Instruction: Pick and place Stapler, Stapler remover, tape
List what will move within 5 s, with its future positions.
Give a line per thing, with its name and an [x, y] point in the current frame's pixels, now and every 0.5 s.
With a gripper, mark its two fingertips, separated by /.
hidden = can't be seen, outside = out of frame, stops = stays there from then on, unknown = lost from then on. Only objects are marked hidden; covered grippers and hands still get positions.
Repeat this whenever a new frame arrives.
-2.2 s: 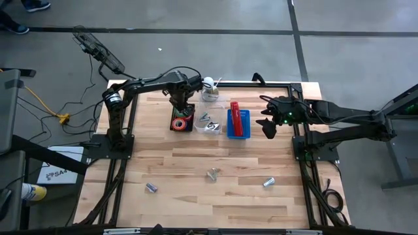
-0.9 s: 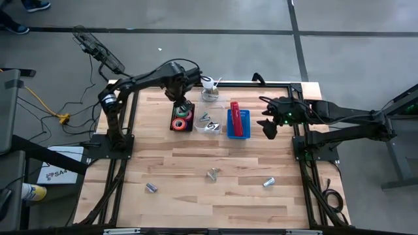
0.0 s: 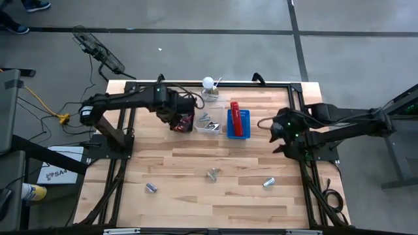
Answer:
robot's left gripper: [169, 117]/[173, 120] [171, 125]/[175, 128] [171, 128]/[175, 132] [171, 129]/[175, 133] [172, 127]/[175, 131] [172, 127]/[175, 131] [171, 125]/[174, 129] stops
robot's right gripper: [272, 152]/[270, 143] [275, 167]/[270, 157] [273, 180]/[268, 170] [272, 185]/[268, 176] [272, 188]/[268, 179] [270, 185]/[269, 181] [250, 177]/[249, 173] [225, 142]/[225, 138] [209, 119]/[210, 115] stops

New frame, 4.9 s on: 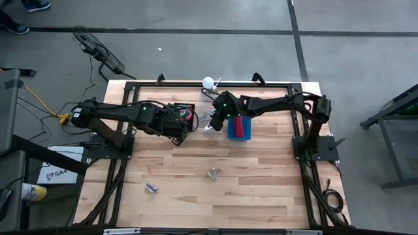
robot's right gripper: [211, 117]/[213, 114] [210, 118]/[214, 113] [208, 119]/[212, 112] [214, 137]/[219, 131] [217, 154]/[222, 147] [219, 161]/[227, 152] [219, 184]/[230, 173] [209, 189]/[219, 180] [204, 181]/[214, 172] [203, 172]/[211, 166] [207, 170]/[210, 168]

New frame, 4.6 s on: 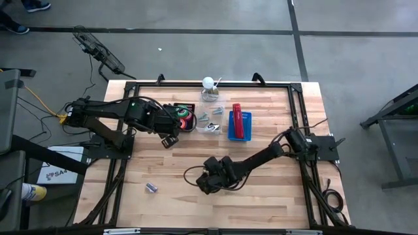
robot's left gripper: [167, 122]/[169, 126] [167, 123]/[169, 127] [167, 123]/[169, 127] [167, 122]/[170, 127] [167, 123]/[170, 127] [167, 123]/[170, 127] [166, 123]/[170, 127] [166, 123]/[170, 127] [166, 122]/[170, 125] [165, 120]/[169, 124] [161, 127]/[168, 135]
robot's right gripper: [203, 171]/[211, 165] [207, 170]/[210, 168] [207, 163]/[210, 161] [206, 138]/[208, 136] [209, 124]/[210, 122] [211, 120]/[212, 116] [212, 123]/[213, 118] [212, 124]/[214, 117] [213, 123]/[215, 112] [218, 112]/[222, 100] [239, 106]/[244, 94]

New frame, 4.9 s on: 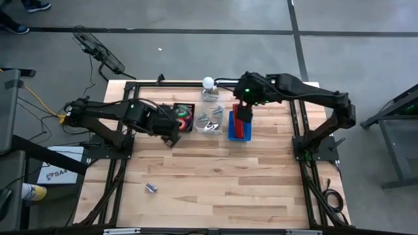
bluish silver metal piece: [152, 187] [152, 187] [152, 187] hidden hidden hidden hidden hidden hidden hidden [205, 115]
robot's left gripper: [164, 124]/[171, 130] [164, 150]/[166, 160] [150, 172]/[147, 181] [148, 179]/[143, 189] [149, 182]/[144, 191] [155, 185]/[149, 194] [155, 184]/[152, 190] [164, 185]/[163, 189] [188, 157]/[189, 161] [202, 128]/[204, 130] [206, 111]/[207, 114]
robot's right gripper: [236, 106]/[240, 94] [245, 104]/[249, 91] [246, 105]/[250, 93] [246, 106]/[250, 93] [246, 106]/[250, 94] [246, 106]/[250, 94] [246, 105]/[251, 93] [246, 105]/[251, 93] [246, 105]/[251, 93] [245, 104]/[250, 92] [245, 101]/[252, 91]

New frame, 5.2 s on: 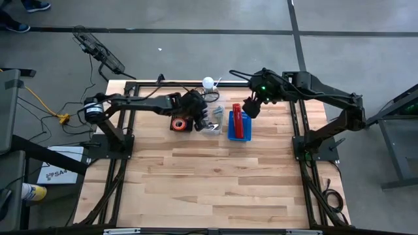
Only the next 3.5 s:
robot's left gripper: [205, 112]/[207, 115] [207, 112]/[208, 115] [207, 108]/[209, 118] [200, 98]/[202, 109] [173, 95]/[176, 106] [160, 104]/[162, 113] [164, 111]/[166, 118] [168, 116]/[170, 123]
robot's right gripper: [245, 101]/[253, 91] [245, 99]/[254, 90] [245, 99]/[254, 90] [246, 103]/[254, 93] [239, 121]/[244, 113] [255, 119]/[257, 112] [259, 125]/[261, 118] [261, 126]/[262, 119]

